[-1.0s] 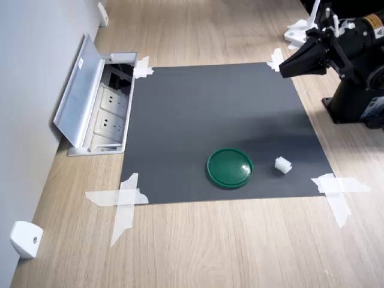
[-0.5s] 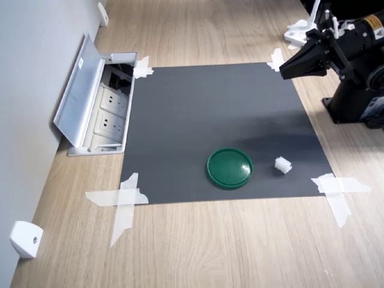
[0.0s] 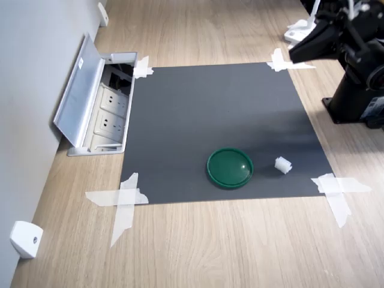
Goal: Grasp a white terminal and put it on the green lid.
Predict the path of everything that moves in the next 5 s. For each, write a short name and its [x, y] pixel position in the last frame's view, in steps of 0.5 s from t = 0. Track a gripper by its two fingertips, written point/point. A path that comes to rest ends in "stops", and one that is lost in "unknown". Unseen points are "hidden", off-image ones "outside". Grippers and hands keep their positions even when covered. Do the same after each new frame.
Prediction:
gripper: [290, 60]/[290, 60] [287, 25]/[287, 25] [299, 63]/[296, 62] [321, 108]/[276, 91] [316, 130]/[272, 110] [315, 139]/[274, 120] [314, 155]/[275, 135] [305, 165]/[269, 146] [301, 171]/[266, 152] [297, 174]/[264, 156] [294, 172]/[270, 159]

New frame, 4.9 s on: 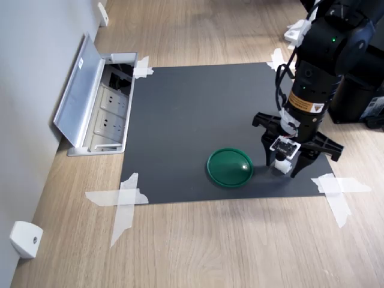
white terminal: [283, 165] [283, 165] [259, 153] [234, 141] [228, 153] [230, 160] stops
gripper: [294, 172]/[269, 159] [291, 172]/[273, 161] [289, 163]/[271, 155] [241, 142]/[225, 133] [236, 159]/[221, 152] [237, 164]/[222, 157] [241, 157]/[211, 140] [242, 91]/[234, 85] [259, 32]/[258, 32] [285, 29]/[285, 29] unknown

